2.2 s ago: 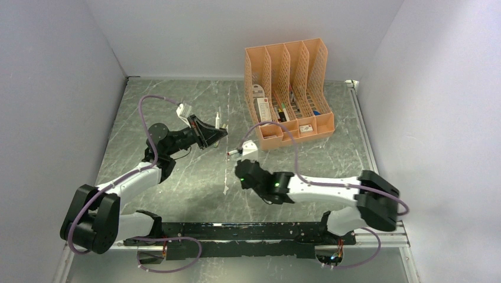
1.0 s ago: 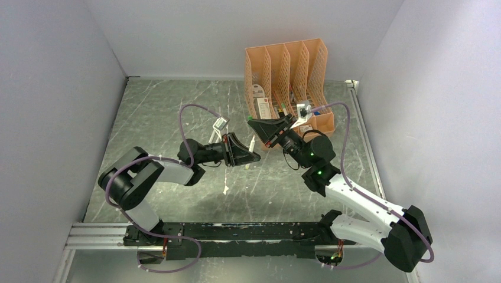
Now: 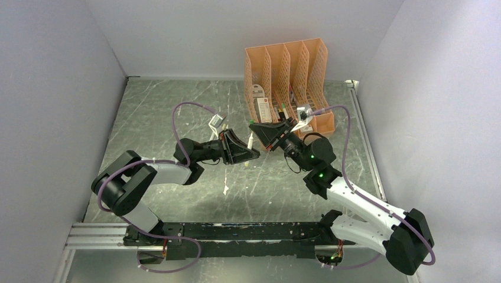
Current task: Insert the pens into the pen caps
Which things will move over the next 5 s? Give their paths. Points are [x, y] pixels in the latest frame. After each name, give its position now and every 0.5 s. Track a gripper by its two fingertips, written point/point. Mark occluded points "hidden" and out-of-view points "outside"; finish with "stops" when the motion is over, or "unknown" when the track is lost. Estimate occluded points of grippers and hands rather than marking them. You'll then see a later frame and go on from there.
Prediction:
white pen with green tip: [249, 149] [251, 149] [251, 149] [251, 149] [251, 149] [252, 147] [254, 144] stops
robot's left gripper: [259, 154]/[259, 155] [260, 155]/[260, 155] [261, 154]/[261, 155] [262, 154]/[261, 155] [262, 154]/[261, 155] [262, 152]/[262, 153] [265, 147]/[265, 148] [265, 149]/[265, 150] [265, 146]/[264, 150] [265, 145]/[265, 147] [265, 145]/[265, 146]
robot's right gripper: [252, 124]/[253, 123] [253, 127]/[254, 126] [256, 124]/[257, 123] [256, 124]/[257, 123] [255, 127]/[256, 126] [256, 131]/[256, 130] [254, 134]/[258, 131] [253, 135]/[254, 134] [255, 134]/[256, 133] stops

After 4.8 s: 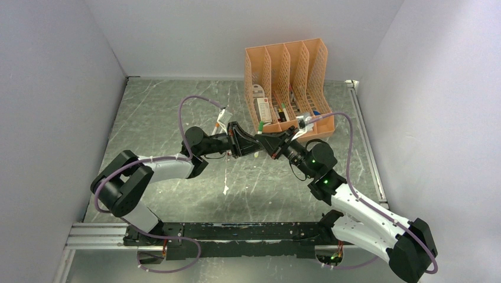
white pen with green tip: [258, 141] [258, 146] [257, 151] [257, 152] [256, 152] [255, 152] [257, 151] [259, 151] [259, 150] [259, 148] [252, 140]
robot's left gripper: [265, 145]/[265, 145] [265, 150]/[265, 150] [264, 158]/[264, 158] [263, 159]/[263, 159] [263, 159]/[262, 159] [261, 158]/[261, 158] [262, 156]/[262, 156] [265, 154]/[265, 154] [264, 155]/[264, 156] [264, 152]/[263, 153] [262, 149]/[262, 150]

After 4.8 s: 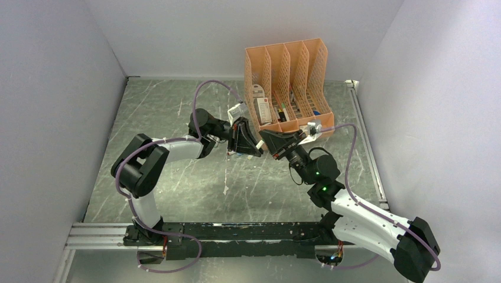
white pen with green tip: [258, 147] [247, 131] [227, 141] [223, 141] [223, 141] hidden hidden hidden [223, 141] stops
green pen cap: hidden [251, 116] [233, 130] hidden hidden hidden hidden hidden [227, 131] stops
white pen with blue tip: [240, 149] [240, 149] [240, 149] [240, 149] [240, 149] [240, 149] [240, 149] [241, 146] [244, 138] [250, 141] [250, 145]
robot's left gripper: [262, 152]/[261, 152] [253, 133]/[253, 134] [232, 139]/[233, 139] [222, 142]/[225, 143] [225, 141]/[231, 144] [234, 144]/[239, 150] [233, 150]/[236, 154] [236, 150]/[236, 150] [240, 141]/[240, 141] [251, 146]/[251, 146] [252, 147]/[252, 147]
robot's right gripper: [260, 133]/[261, 132] [266, 151]/[272, 147] [260, 159]/[267, 156] [257, 162]/[264, 158] [256, 162]/[264, 159] [256, 163]/[263, 159] [256, 163]/[264, 160] [256, 163]/[263, 160] [257, 156]/[264, 154] [248, 135]/[258, 132] [253, 130]/[254, 130]

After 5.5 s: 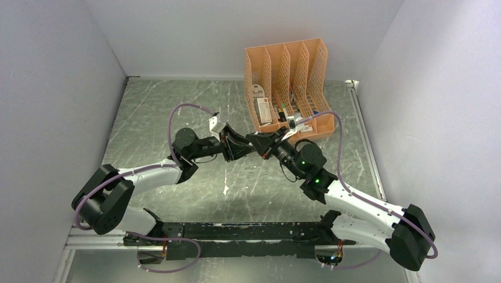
white pen with blue tip: [250, 142] [243, 135] [221, 132] [208, 131] [209, 133] [210, 134] [211, 134] [211, 134] [222, 141] [240, 153] [244, 153]
blue pen cap: hidden [241, 154] [241, 154] [241, 154] hidden [243, 150] hidden hidden hidden [247, 123] [247, 124]
robot's left gripper: [255, 143]/[256, 148] [236, 131]/[236, 131] [215, 130]/[215, 131] [212, 132]/[213, 133] [212, 134]/[213, 135] [213, 135]/[213, 136] [214, 136]/[214, 137] [214, 137]/[214, 137] [219, 138]/[219, 138] [248, 158]/[248, 158] [250, 156]/[250, 156]
robot's right gripper: [248, 134]/[250, 133] [254, 135]/[262, 132] [246, 159]/[246, 158] [238, 160]/[239, 160] [237, 150]/[238, 149] [237, 141]/[241, 139] [241, 144]/[247, 141] [241, 149]/[245, 147] [246, 141]/[247, 140] [248, 123]/[249, 122] [247, 123]/[248, 123]

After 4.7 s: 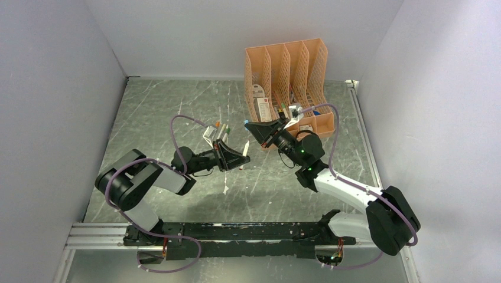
white pen with blue tip: [244, 155] [244, 152] [244, 150] [245, 149] [244, 142] [238, 136] [239, 143] [239, 142] [240, 140] [242, 136] [242, 130]
robot's left gripper: [250, 158]/[250, 159] [251, 154]/[251, 154] [250, 153]/[250, 153] [250, 151]/[250, 152] [253, 143]/[253, 143] [242, 135]/[242, 135] [245, 146]/[245, 146] [245, 146]/[245, 146] [246, 145]/[246, 145] [249, 137]/[249, 137] [248, 134]/[248, 134]
robot's right gripper: [247, 123]/[248, 123] [247, 125]/[248, 124] [247, 127]/[248, 126] [248, 129]/[248, 128] [249, 126]/[251, 125] [254, 130]/[261, 125] [242, 124]/[251, 115] [241, 125]/[248, 118] [241, 123]/[242, 123] [244, 118]/[245, 117] [244, 116]/[245, 115]

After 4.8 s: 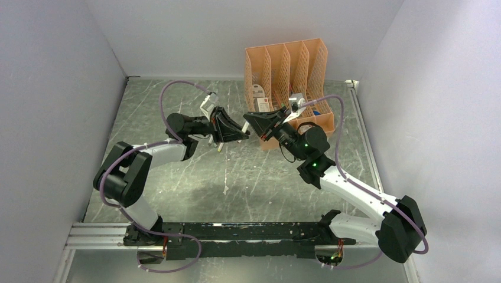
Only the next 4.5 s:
white pen with blue tip: [243, 132] [241, 127] [242, 124] [239, 123] [241, 125] [228, 116] [227, 144] stops
blue pen cap: hidden hidden hidden hidden [248, 114] [232, 103] [231, 134] stops
robot's left gripper: [248, 134]/[248, 134] [247, 130]/[247, 131] [247, 128]/[247, 128] [244, 126]/[243, 126] [244, 124]/[244, 125] [231, 129]/[231, 129] [222, 142]/[229, 145] [218, 116]/[233, 122] [210, 111]/[226, 114] unknown
robot's right gripper: [244, 116]/[245, 115] [241, 113]/[243, 112] [241, 112]/[242, 111] [239, 112]/[240, 111] [244, 137]/[246, 135] [261, 152]/[265, 151] [260, 157]/[263, 156] [258, 160]/[262, 159] [258, 161]/[262, 160] unknown

